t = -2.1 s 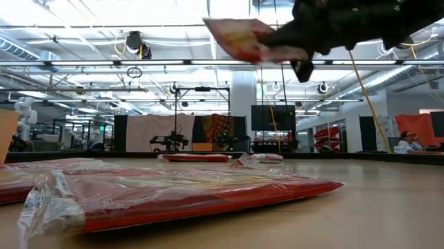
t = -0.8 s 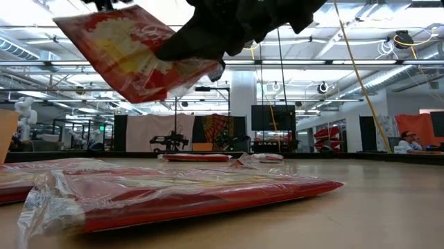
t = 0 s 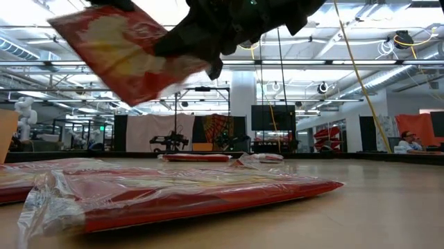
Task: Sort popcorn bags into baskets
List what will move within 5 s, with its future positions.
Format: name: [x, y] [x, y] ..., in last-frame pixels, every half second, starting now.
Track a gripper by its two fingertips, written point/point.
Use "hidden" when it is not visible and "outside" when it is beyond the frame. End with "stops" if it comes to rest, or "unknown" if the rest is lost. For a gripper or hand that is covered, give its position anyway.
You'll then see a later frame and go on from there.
red popcorn bag: [128, 55] [38, 40] [6, 44] hidden hidden hidden hidden hidden hidden hidden hidden
robot's left gripper: [130, 14]/[129, 11] outside outside outside outside outside outside outside outside [77, 19]/[77, 16] [107, 43]/[107, 40]
robot's right gripper: [156, 43]/[158, 52] [190, 47]/[194, 60] [237, 70]/[239, 79] [241, 59]/[241, 69] [237, 44]/[237, 57] [239, 40]/[238, 53] [239, 40]/[238, 54] [233, 38]/[234, 49] [237, 86]/[243, 87] [265, 139]/[272, 137] [264, 159]/[271, 157]

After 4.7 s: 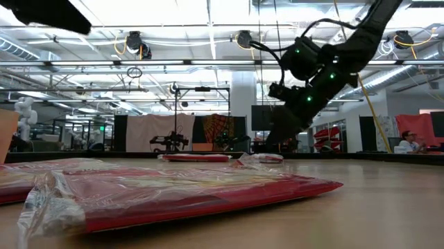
red popcorn bag: [260, 160] [256, 160] [262, 154] [265, 128] [268, 123] [261, 118] [250, 119] [238, 120] [226, 122] [234, 96] [231, 64]
robot's left gripper: [90, 32]/[91, 28] [115, 47]/[117, 45] [131, 54]/[135, 53] [183, 70]/[187, 71] [233, 95]/[242, 99] [245, 97]/[245, 97] [205, 94]/[205, 94] [204, 93]/[204, 93] [203, 93]/[203, 93] [195, 104]/[200, 101] [199, 88]/[202, 82]
robot's right gripper: [264, 143]/[272, 141] [264, 167]/[270, 165] [266, 147]/[266, 147] [268, 90]/[268, 90] [271, 79]/[271, 79] [271, 78]/[271, 78] [258, 48]/[261, 57] [222, 83]/[227, 82] [227, 91]/[227, 91] [243, 61]/[243, 61] [247, 32]/[247, 32]

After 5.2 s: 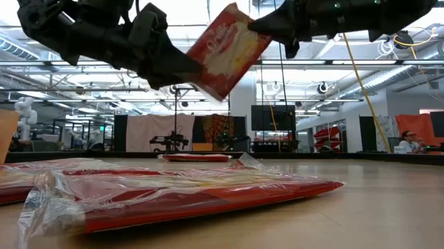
red popcorn bag: [226, 53] [204, 50] [132, 30] [45, 2] hidden hidden hidden hidden hidden hidden hidden
robot's left gripper: [202, 76]/[203, 68] [195, 42]/[194, 41] [108, 34]/[107, 32] outside outside outside outside outside outside outside [62, 56]/[60, 54]
robot's right gripper: [248, 23]/[248, 23] [248, 18]/[248, 18] [251, 35]/[251, 43] [255, 49]/[255, 56] [255, 49]/[255, 56] [255, 49]/[254, 55] [255, 49]/[254, 55] [255, 51]/[255, 57] [257, 57]/[257, 63] [255, 49]/[255, 56] [211, 70]/[216, 72]

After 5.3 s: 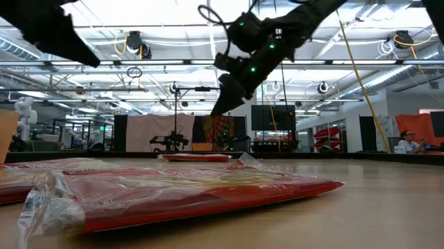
red popcorn bag: [195, 158] [195, 158] [196, 158] [196, 158] [197, 158] [197, 158] [194, 158] [188, 154] [181, 146] [174, 138] [167, 133]
robot's left gripper: [99, 65]/[100, 64] [120, 77]/[124, 75] [139, 80]/[144, 78] [144, 84]/[149, 82] [144, 84]/[148, 83] [150, 78]/[154, 75] [153, 74]/[157, 71] [156, 83]/[160, 82] [154, 99]/[158, 102] [135, 116]/[133, 117] [142, 120]/[137, 116]
robot's right gripper: [212, 113]/[216, 113] [219, 124]/[225, 129] [218, 146]/[226, 153] [226, 156]/[232, 161] [232, 148]/[239, 150] [223, 148]/[233, 152] [225, 157]/[225, 157] [222, 142]/[222, 142] [213, 104]/[213, 104] [205, 105]/[205, 105] [199, 100]/[199, 100]

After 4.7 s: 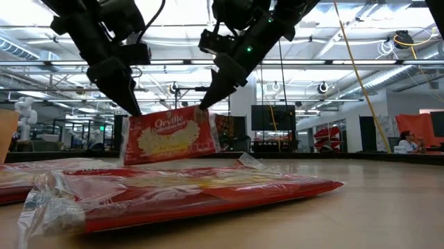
red popcorn bag: [171, 135] [162, 131] [122, 103] [44, 59] hidden hidden hidden hidden hidden hidden hidden
robot's left gripper: [140, 116]/[138, 116] [134, 127]/[132, 124] [96, 97]/[96, 97] outside outside outside outside [63, 66]/[57, 60] [99, 72]/[100, 71] [94, 92]/[99, 93] [98, 93]/[103, 94]
robot's right gripper: [202, 103]/[202, 103] [197, 98]/[197, 98] [199, 73]/[200, 74] [222, 77]/[222, 79] [234, 88]/[233, 89] [229, 78]/[228, 79] [226, 70]/[225, 73] [211, 26]/[212, 38] [117, 37]/[129, 62] [91, 122]/[107, 142] [75, 148]/[87, 163]

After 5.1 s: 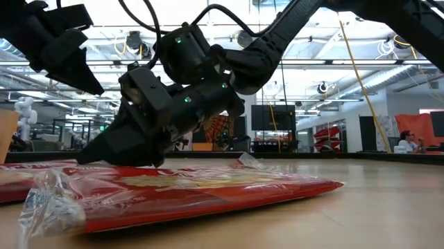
red popcorn bag: [46, 178] [75, 148] [140, 130] [199, 115] [205, 119] [205, 119] [177, 102] hidden hidden hidden hidden
robot's left gripper: [98, 93]/[104, 94] [101, 92]/[107, 91] [133, 68]/[136, 61] [165, 74]/[169, 61] [191, 97]/[191, 89] [193, 107]/[192, 95] [179, 87]/[178, 86] outside outside outside outside
robot's right gripper: [77, 153]/[86, 165] [109, 111]/[109, 111] [177, 65]/[177, 65] [216, 63]/[216, 63] [224, 70]/[224, 70] [224, 69]/[224, 69] [222, 64]/[222, 64] [225, 53]/[225, 56] stops

